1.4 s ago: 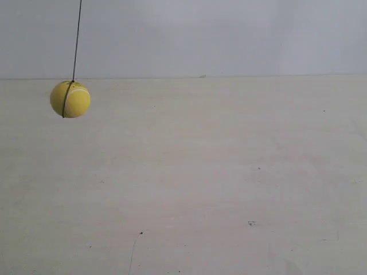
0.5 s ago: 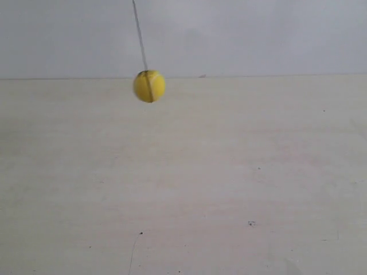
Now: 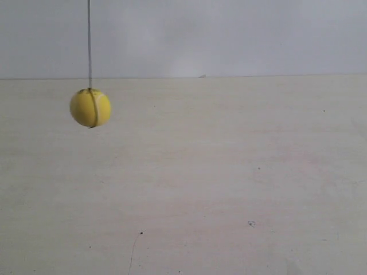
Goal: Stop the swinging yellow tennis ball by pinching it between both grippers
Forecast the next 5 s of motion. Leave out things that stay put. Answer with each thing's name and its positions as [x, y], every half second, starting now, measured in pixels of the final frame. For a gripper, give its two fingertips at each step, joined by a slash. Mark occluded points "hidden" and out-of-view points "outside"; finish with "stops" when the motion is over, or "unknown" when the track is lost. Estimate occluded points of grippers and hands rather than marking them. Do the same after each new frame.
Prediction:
yellow tennis ball: [91, 108] [101, 101] [111, 95] [155, 82] [158, 98] [140, 97] [145, 86] [153, 97] [155, 110] [153, 116] [151, 120]
robot's left gripper: outside [46, 95]/[48, 96] [63, 101]/[65, 102] [73, 99]/[75, 100] [115, 103]/[117, 104] [125, 104]/[126, 105] [135, 104]/[136, 105] [134, 104]/[136, 105] [136, 106]/[138, 107] [138, 108]/[139, 110] [139, 109]/[140, 111]
robot's right gripper: outside [335, 86]/[335, 86] [301, 97]/[301, 97] [253, 94]/[253, 94] [224, 94]/[224, 94] [205, 97]/[205, 97] [192, 104]/[192, 104] [190, 101]/[190, 101] [184, 96]/[184, 96] [178, 102]/[178, 102] [172, 113]/[172, 113]

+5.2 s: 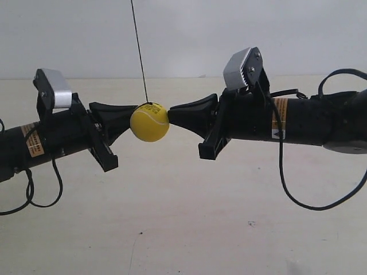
yellow tennis ball: [150, 122] [146, 114] [144, 109] [150, 116] [149, 116] [147, 115] [150, 115] [155, 114] [150, 113] [141, 118] [154, 115]
robot's left gripper: [140, 112]/[141, 113] [133, 117]/[135, 119] [122, 115]/[124, 117] [138, 122]/[139, 123] [127, 118]/[128, 119] [120, 110]/[121, 111] [135, 110]/[136, 112] [137, 111]/[138, 112] [125, 103]/[126, 105] [114, 102]/[115, 103] [139, 115]/[140, 116]
robot's right gripper: [171, 115]/[171, 115] [169, 125]/[169, 125] [169, 118]/[169, 118] [167, 117]/[167, 117] [167, 119]/[167, 119] [167, 119]/[167, 119] [169, 118]/[169, 118] [170, 117]/[170, 117] [176, 116]/[176, 116] [186, 113]/[186, 113] [166, 117]/[166, 117]

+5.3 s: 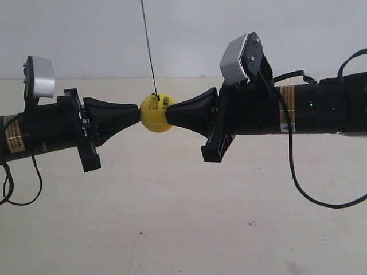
yellow tennis ball: [159, 113] [158, 111] [159, 118] [159, 120] [159, 125] [157, 131] [153, 135] [149, 139] [147, 140] [146, 135] [143, 144]
robot's left gripper: [139, 111]/[140, 113] [139, 111]/[140, 113] [139, 111]/[140, 113] [139, 112]/[140, 114] [139, 112]/[140, 114] [135, 111]/[136, 113] [94, 91]/[95, 92] [2, 74]/[4, 74] outside outside outside
robot's right gripper: [168, 115]/[168, 115] [179, 115]/[179, 115] [177, 112]/[177, 112] [176, 113]/[176, 113] [175, 113]/[175, 113] [185, 115]/[185, 115] [210, 90]/[210, 90] [238, 64]/[238, 64] [340, 41]/[340, 41] outside outside

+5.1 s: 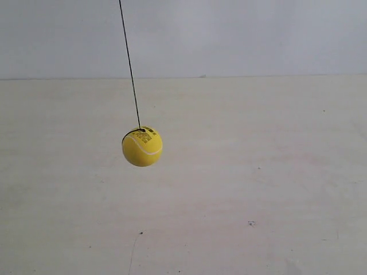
yellow tennis ball: [142, 147] [139, 140] [136, 155] [143, 148] [143, 154] [144, 156] [146, 155] [138, 162] [145, 161] [142, 163] [141, 163]

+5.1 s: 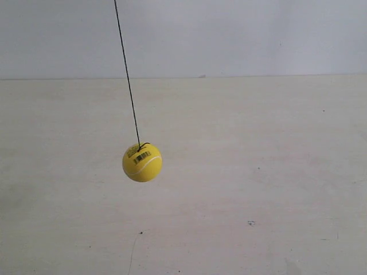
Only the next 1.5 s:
yellow tennis ball: [142, 162] [147, 166] [135, 170] [147, 168]

